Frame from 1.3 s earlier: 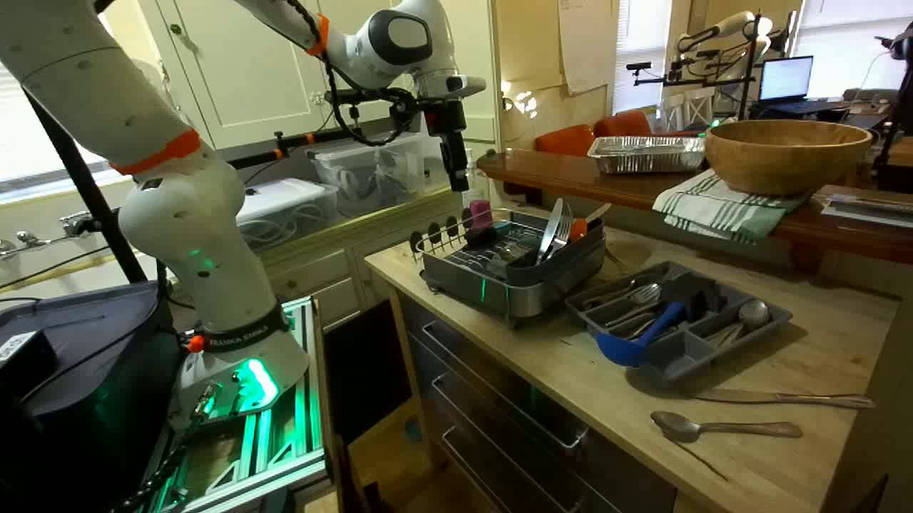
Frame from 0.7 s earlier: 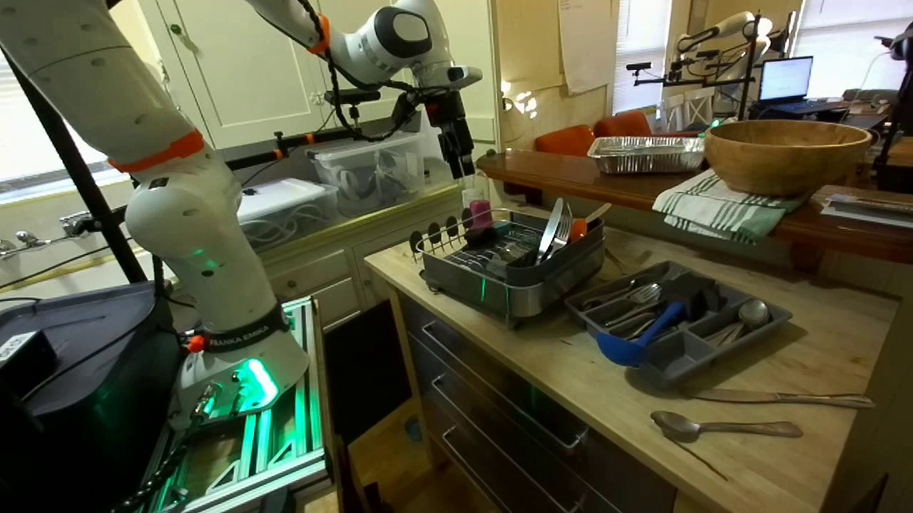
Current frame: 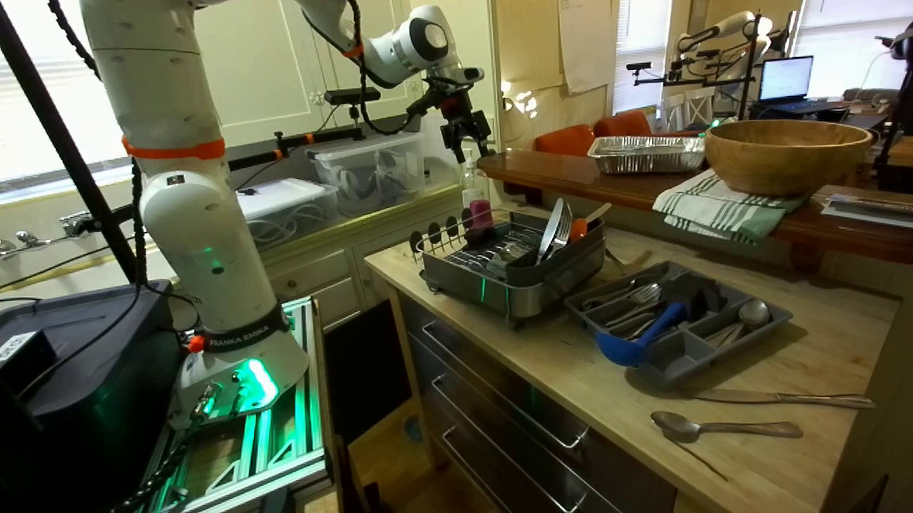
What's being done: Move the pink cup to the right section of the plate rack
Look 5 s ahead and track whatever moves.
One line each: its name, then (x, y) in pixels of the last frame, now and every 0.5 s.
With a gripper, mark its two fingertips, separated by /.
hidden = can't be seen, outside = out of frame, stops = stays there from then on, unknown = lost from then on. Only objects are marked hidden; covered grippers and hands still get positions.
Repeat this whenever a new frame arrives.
pink cup: (481, 215) (481, 215) (481, 215) (481, 215) (481, 215) (481, 215) (481, 215) (481, 215) (481, 212) (482, 191) (492, 152)
gripper: (486, 156)/(464, 163) (488, 157)/(464, 164) (485, 159)/(460, 166) (468, 183)/(441, 189) (476, 191)/(448, 197) (483, 192)/(455, 197) (487, 201)/(459, 203) (490, 206)/(463, 208) (490, 209)/(470, 210) (490, 181)/(471, 184) (501, 142)/(483, 147)

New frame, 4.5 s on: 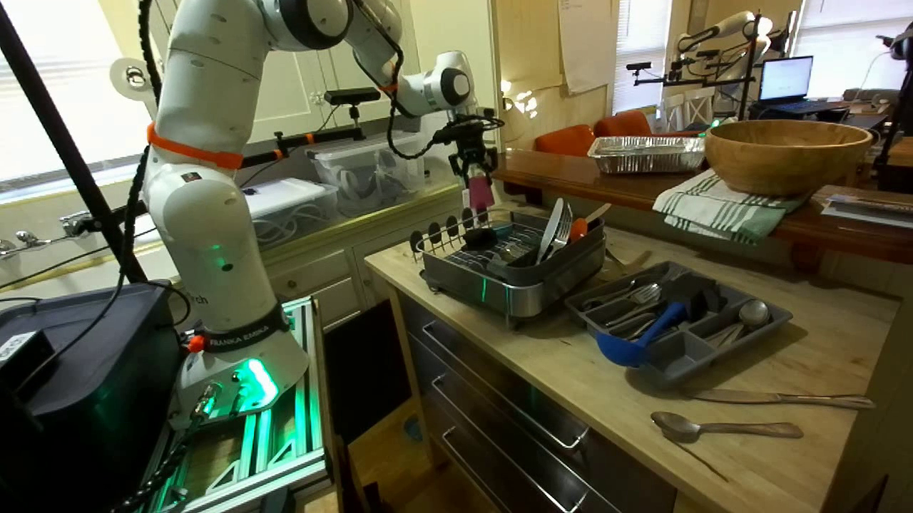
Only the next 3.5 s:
pink cup: (481, 194) (491, 155) (494, 186) (495, 221) (507, 218) (516, 212) (524, 219) (532, 230)
gripper: (490, 185)/(471, 188) (500, 142)/(482, 148) (508, 177)/(495, 180) (498, 218)/(493, 214) (511, 215)/(505, 206) (515, 209)/(510, 200) (533, 213)/(526, 206) (536, 218)/(528, 209)

